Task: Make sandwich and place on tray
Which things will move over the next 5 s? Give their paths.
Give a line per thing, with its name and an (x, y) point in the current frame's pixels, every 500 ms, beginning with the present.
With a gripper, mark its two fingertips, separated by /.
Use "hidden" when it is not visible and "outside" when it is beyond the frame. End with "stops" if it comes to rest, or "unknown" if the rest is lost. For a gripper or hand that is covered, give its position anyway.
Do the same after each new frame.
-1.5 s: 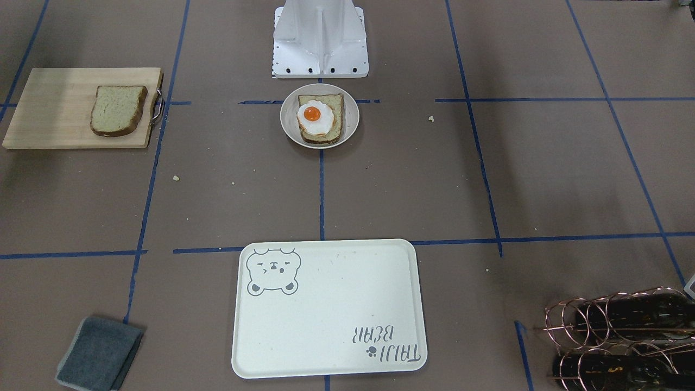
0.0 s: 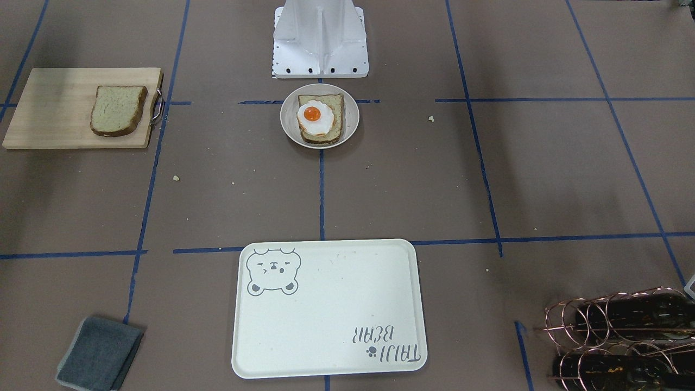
plain bread slice: (118, 110) (118, 110) (118, 110) (119, 110) (119, 110) (119, 110) (122, 110) (154, 97) (202, 93) (262, 102) (323, 110)
robot's right gripper: outside (57, 109)/(20, 116) (91, 117)/(59, 122) (102, 118)/(76, 123) (106, 118)/(85, 122) (107, 118)/(90, 122) (103, 118)/(101, 119) (124, 99)/(121, 100) (196, 101)/(194, 102) (283, 110)/(282, 110) (307, 117)/(306, 118)

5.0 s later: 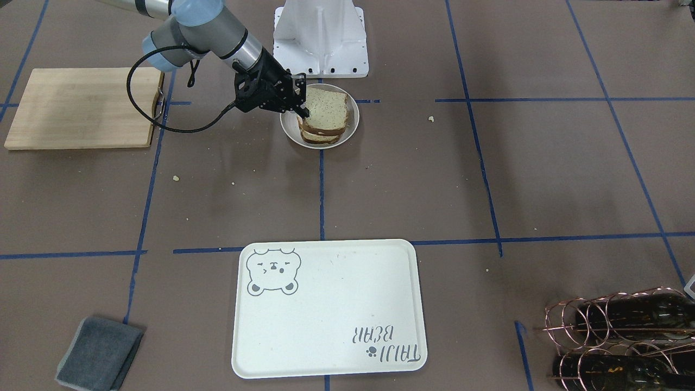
robot's left gripper: outside/(693, 87) outside/(693, 87) outside/(693, 86) outside outside (674, 126)/(630, 100) (540, 116)/(507, 91) (448, 105)/(422, 93) (385, 115)/(367, 110) (360, 118)/(345, 115) (354, 117)/(347, 116)
robot's right gripper: (307, 117)/(306, 118) (308, 115)/(306, 116) (306, 114)/(290, 122) (257, 137)/(221, 144) (131, 155)/(87, 163) outside outside outside stops

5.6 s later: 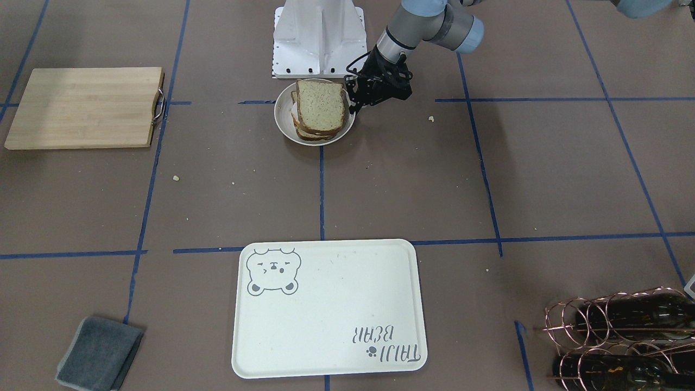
plain bread slice: (320, 106) (316, 168) (312, 230) (317, 273) (330, 293) stops
round white plate: (314, 112) (310, 173) (305, 235) (309, 276) (319, 295) stops
toast with fried egg: (314, 115) (310, 177) (306, 238) (309, 280) (317, 299) stops
robot's left gripper: (349, 113)/(348, 113) (349, 130)/(348, 130) (349, 209)/(348, 208) (357, 275)/(355, 275) (369, 284)/(360, 283) (405, 269)/(362, 261) (490, 185)/(445, 171) (646, 144)/(600, 132) outside/(678, 108) outside/(683, 94) outside/(683, 94)

